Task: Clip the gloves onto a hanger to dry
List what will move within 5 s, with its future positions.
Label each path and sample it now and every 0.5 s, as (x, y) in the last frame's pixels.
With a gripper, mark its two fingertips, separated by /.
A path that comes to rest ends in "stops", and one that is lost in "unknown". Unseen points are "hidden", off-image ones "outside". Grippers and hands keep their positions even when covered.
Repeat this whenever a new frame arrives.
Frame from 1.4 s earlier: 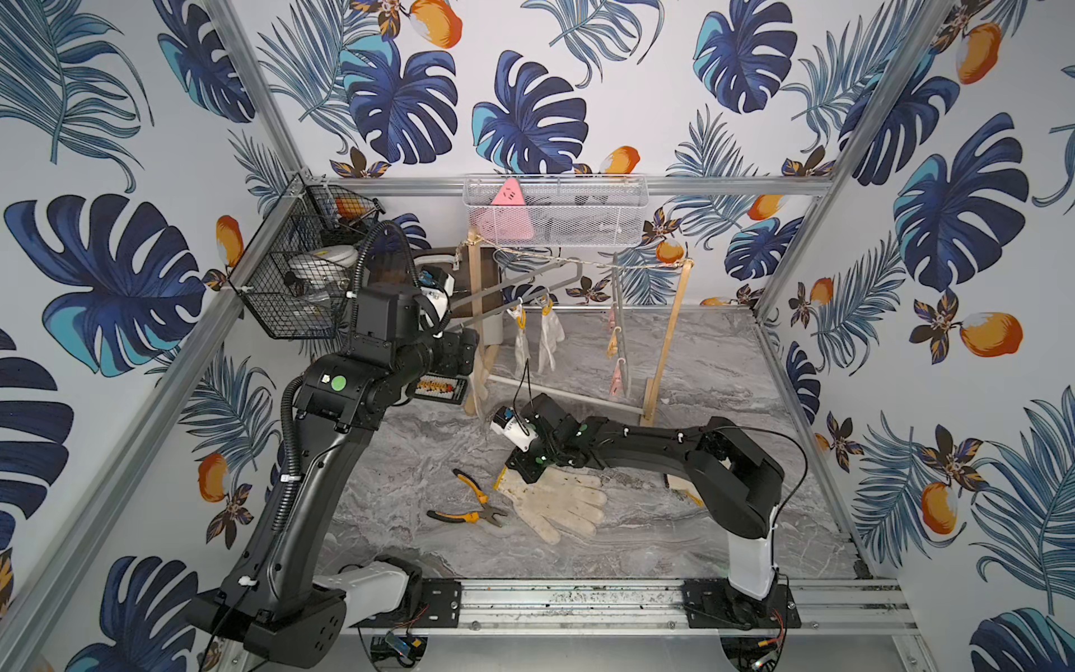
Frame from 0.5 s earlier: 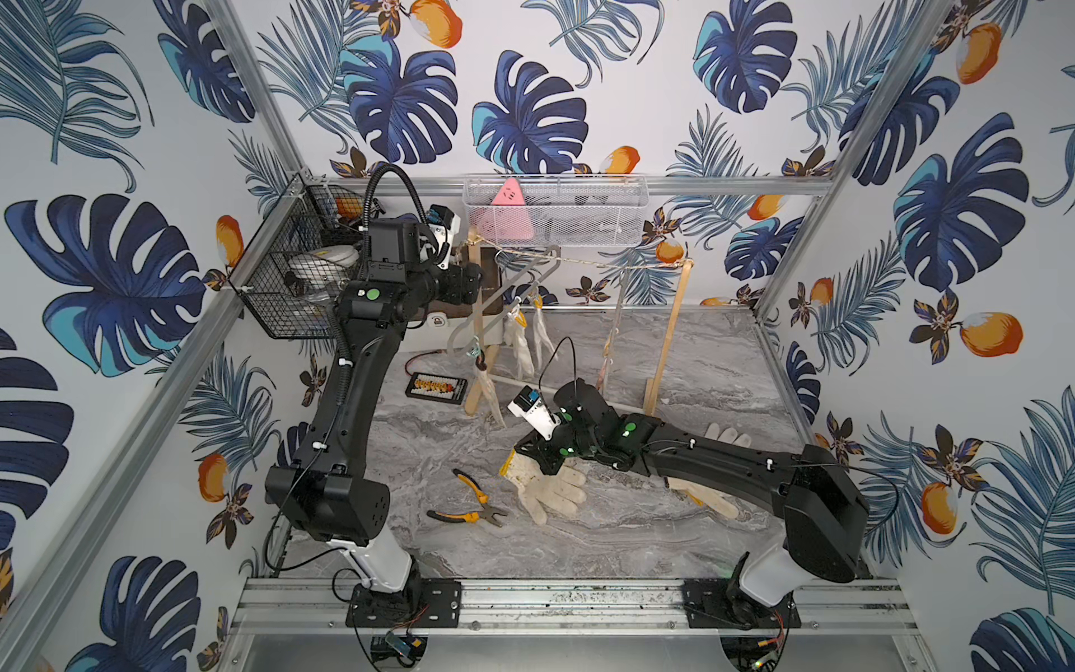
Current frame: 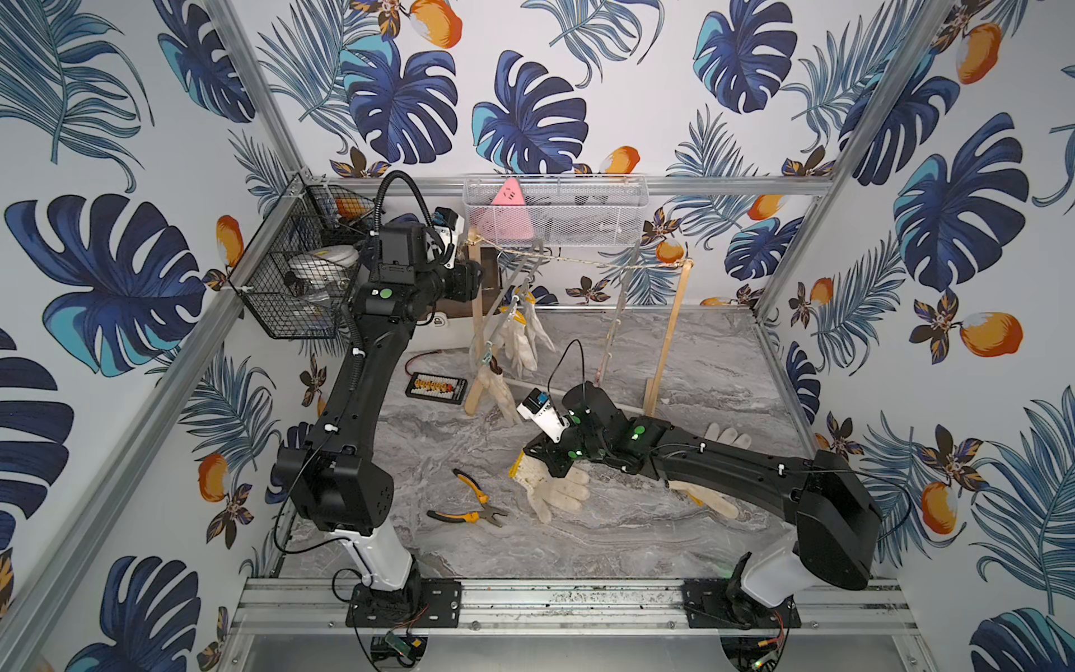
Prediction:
cream glove with yellow cuff: (549, 484) (552, 484) (555, 484) (558, 484) (560, 488) (558, 491) (565, 483) (576, 477) (587, 435) (593, 397) (586, 398)
grey hanger with pink and orange clips: (613, 328) (615, 328) (617, 328) (621, 328) (612, 331) (608, 333) (598, 333) (588, 333) stops
grey clip hanger: (507, 304) (505, 312) (504, 320) (502, 329) (493, 341) (480, 346) (489, 348) (487, 344) (492, 339) hidden hidden
wooden drying rack with string: (574, 336) (575, 337) (576, 338) (576, 342) (570, 354) (563, 363) stops
robot's left gripper: (459, 265)/(484, 270) (469, 260)/(488, 264) (470, 268)/(480, 270) (472, 287)/(480, 288) (454, 307)/(461, 308) (445, 319)/(458, 320) (442, 325)/(467, 329) (431, 330)/(469, 338) (480, 330)/(512, 341) (560, 351)/(587, 372) (577, 363)/(579, 365)
robot's right gripper: (526, 450)/(527, 449) (531, 449)/(532, 447) (534, 449)/(535, 447) (537, 450)/(538, 448) (540, 456)/(541, 455) (545, 454)/(546, 452) (556, 448)/(556, 447) (567, 439)/(567, 438) (585, 408)/(586, 406) (595, 349)/(596, 347) (597, 341)/(599, 339)

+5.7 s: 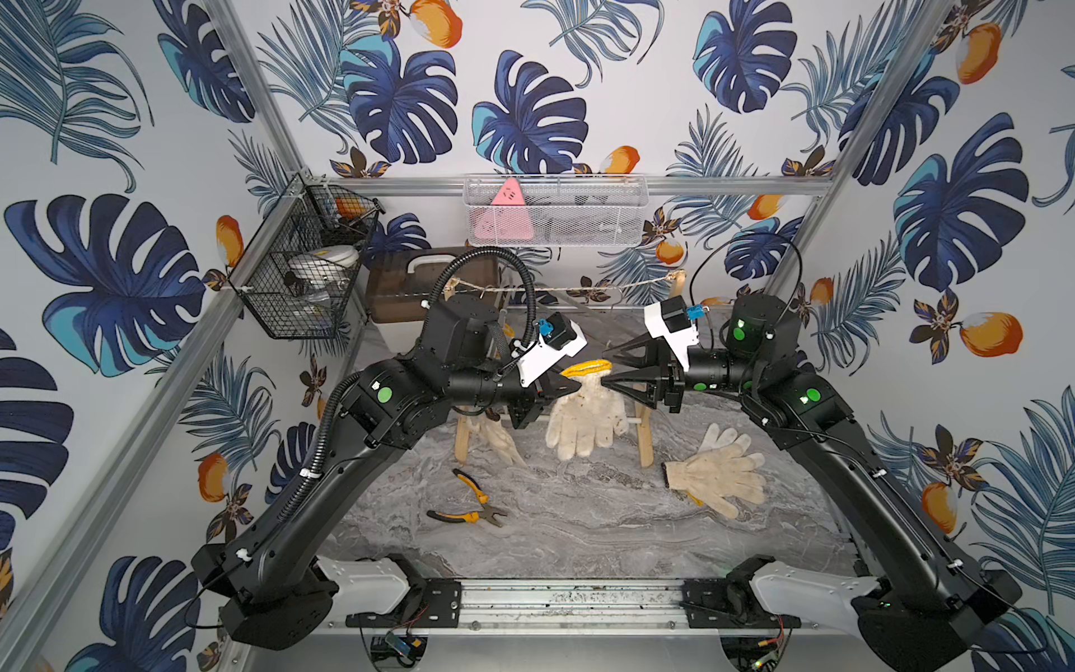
cream glove with yellow cuff: (586, 410) (595, 415) (613, 445) (646, 464) (677, 462) (661, 433) (645, 405) (640, 378) (624, 368) (615, 365) (601, 363)
grey hanger with pink and orange clips: (584, 328) (584, 328) (598, 333) (618, 344) (620, 344) (616, 343) (613, 341) (605, 341) stops
robot's left gripper: (579, 384)/(580, 387) (580, 377)/(587, 394) (575, 363)/(604, 383) (602, 357)/(636, 367) (605, 345)/(641, 353) (583, 336)/(612, 346) (566, 339)/(593, 355) (569, 341)/(593, 361) (567, 343)/(591, 363) (565, 332)/(586, 356) (562, 325)/(579, 353)
robot's right gripper: (602, 379)/(603, 356) (605, 383)/(604, 381) (620, 424)/(621, 422) (649, 439)/(651, 438) (692, 425)/(693, 425) (677, 375)/(679, 374) (647, 367)/(648, 366) (651, 336)/(653, 336) (630, 336)/(632, 336) (614, 333)/(615, 332) (603, 330)/(605, 330)

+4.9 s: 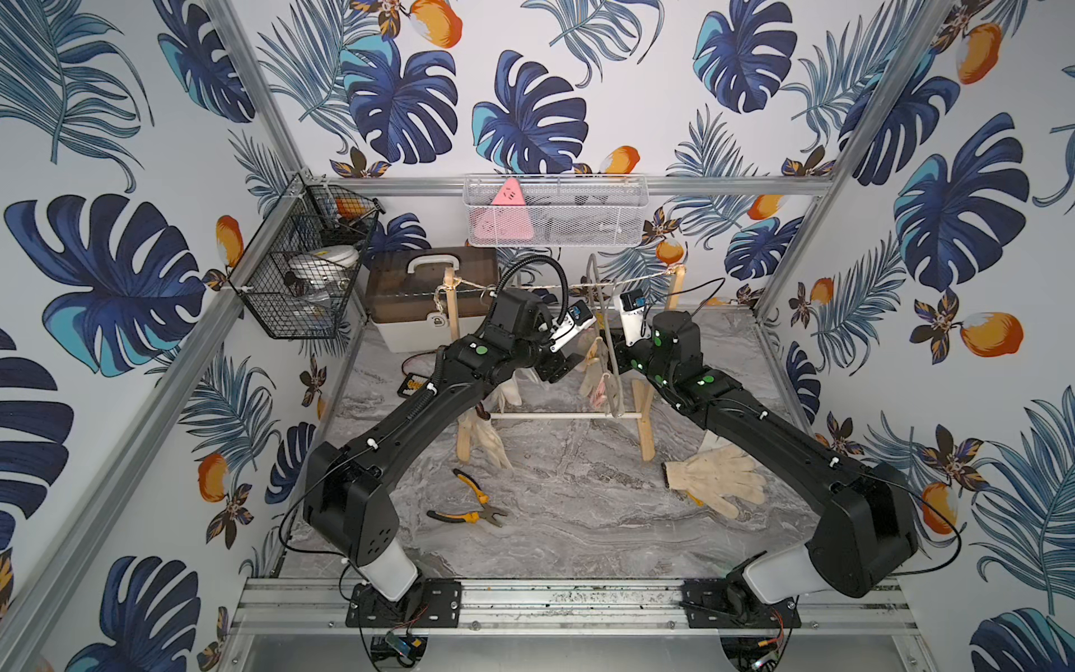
cream glove with yellow cuff: (601, 363) (601, 363) (595, 363) (592, 364) (592, 365) (591, 365) (587, 365) (587, 374) (588, 406) (582, 413) (573, 409)
robot's left gripper: (564, 330)/(582, 358) (565, 319)/(581, 348) (566, 316)/(580, 343) (574, 322)/(584, 343) (575, 319)/(586, 342) (572, 329)/(582, 347) (572, 328)/(580, 342) (571, 328)/(576, 335) (573, 340)/(578, 347) (574, 352)/(578, 359) (577, 349)/(581, 356)
robot's right gripper: (602, 332)/(604, 332) (600, 327)/(601, 327) (593, 325)/(594, 324) (590, 326)/(591, 325) (589, 327)/(590, 326) (586, 329)/(587, 329) (584, 331)/(585, 330) (585, 336)/(586, 336) (584, 376)/(584, 375) (579, 386)/(580, 385) (575, 375)/(575, 374)

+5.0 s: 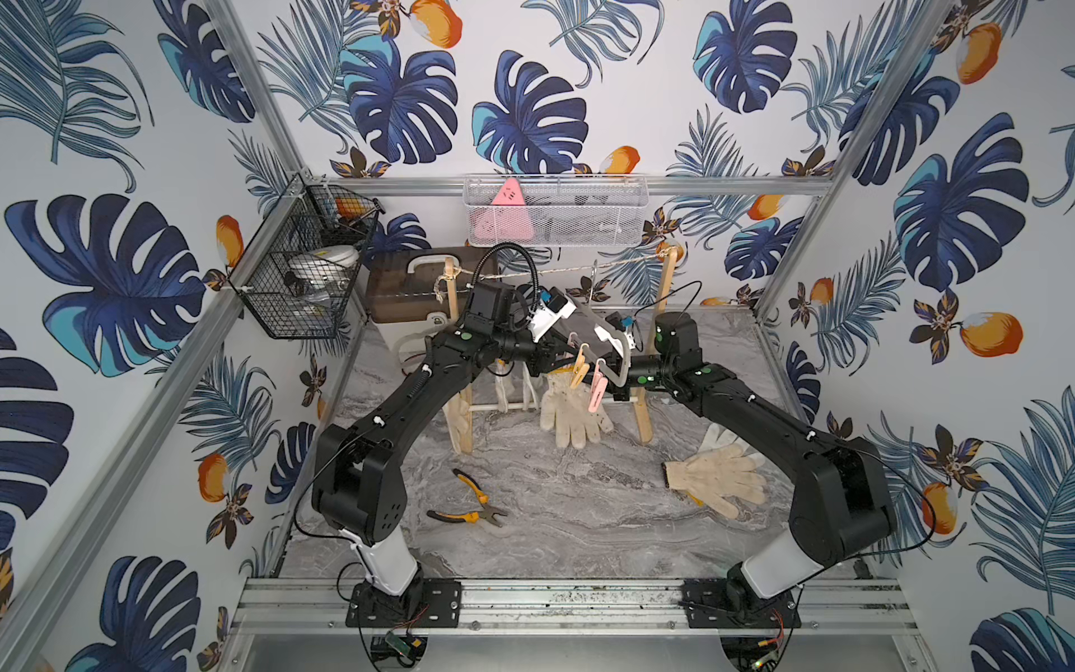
cream glove with yellow cuff: (573, 408) (572, 404) (572, 400) (571, 396) (573, 394) (579, 393) (596, 395) (597, 378) (591, 378) stops
robot's left gripper: (578, 349)/(581, 356) (580, 350)/(583, 357) (579, 350)/(583, 357) (577, 344)/(585, 358) (568, 337)/(583, 362) (564, 334)/(580, 360) (569, 340)/(583, 365) (572, 345)/(586, 369) (572, 351)/(585, 374) (578, 382)/(590, 407) (583, 403)/(596, 429)
robot's right gripper: (575, 375)/(575, 374) (575, 371)/(575, 370) (576, 369)/(576, 369) (576, 367)/(576, 366) (577, 367)/(578, 364) (579, 376)/(586, 366) (587, 382)/(602, 363) (605, 384)/(628, 363) (633, 401)/(658, 391) (654, 456)/(679, 458) (656, 471)/(676, 473)

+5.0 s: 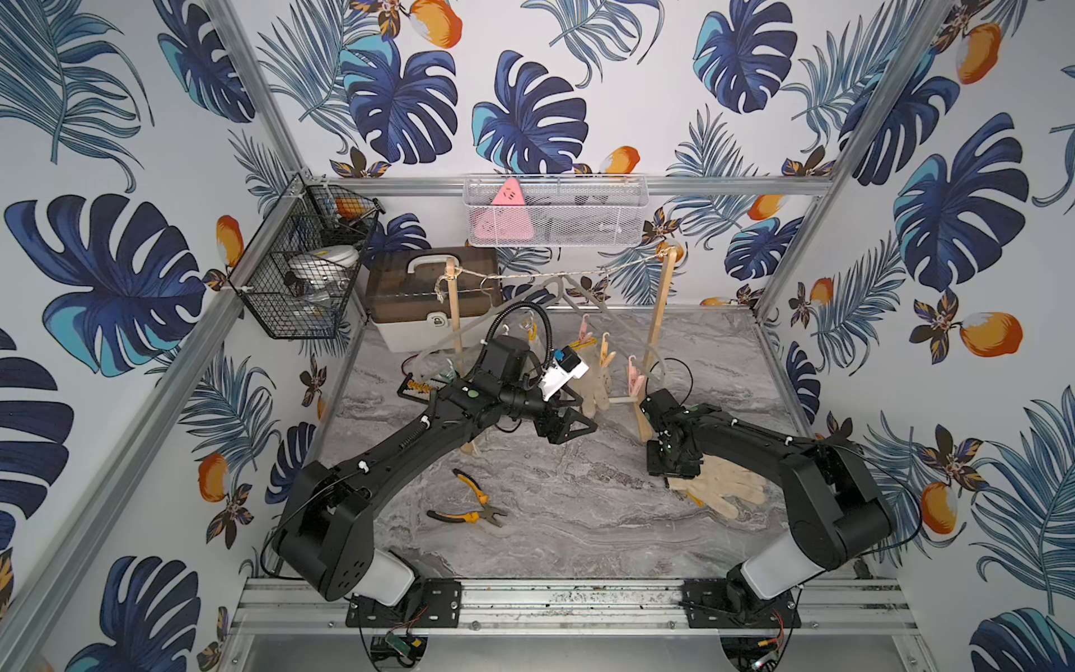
beige glove with dark cuff: (716, 482) (709, 479) (680, 449) (657, 437) (643, 434) (623, 431) (601, 437) (600, 447) (610, 445) (638, 427) (627, 405)
white glove with yellow cuff: hidden (712, 472) (682, 450) stops
robot's left gripper: (583, 403)/(596, 429) (583, 406)/(596, 432) (602, 432)/(619, 460) (639, 423)/(664, 450) (642, 414)/(653, 424) (629, 415)/(631, 417) (605, 423)/(606, 426) (600, 434)/(601, 436) (594, 417)/(599, 441) (578, 384)/(591, 409) (575, 349)/(590, 373)
robot's right gripper: (656, 471)/(676, 473) (664, 464)/(667, 464) (678, 416)/(680, 417) (666, 398)/(668, 399) (649, 401)/(651, 402) (638, 386)/(660, 396) (625, 419)/(638, 400) (615, 423)/(616, 412) (620, 415)/(620, 414) (642, 397)/(643, 396) (630, 374)/(631, 373)

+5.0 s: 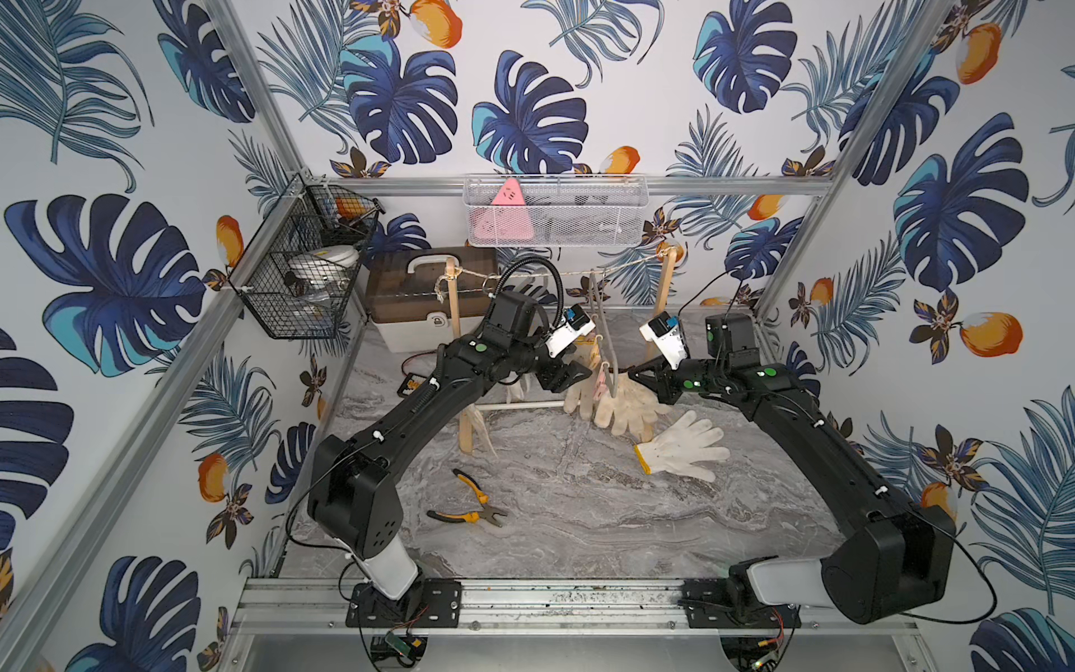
beige glove with dark cuff: (627, 405) (623, 402) (620, 402) (607, 407) (595, 406) (591, 405) (588, 404) (586, 399) (586, 394) stops
robot's left gripper: (575, 349)/(590, 373) (589, 347)/(602, 369) (599, 350)/(604, 359) (600, 351)/(604, 357) (600, 353)/(604, 359) (599, 354)/(602, 361) (598, 355)/(601, 361) (593, 349)/(602, 365) (586, 344)/(598, 364) (576, 362)/(588, 384) (577, 412)/(590, 436)
robot's right gripper: (630, 374)/(631, 373) (624, 371)/(625, 370) (622, 370)/(623, 369) (609, 384)/(610, 383) (601, 378)/(601, 377) (600, 375)/(601, 374) (600, 374)/(600, 373) (600, 373)/(600, 372) (600, 382)/(608, 372) (625, 419)/(645, 412) (636, 470)/(662, 469)

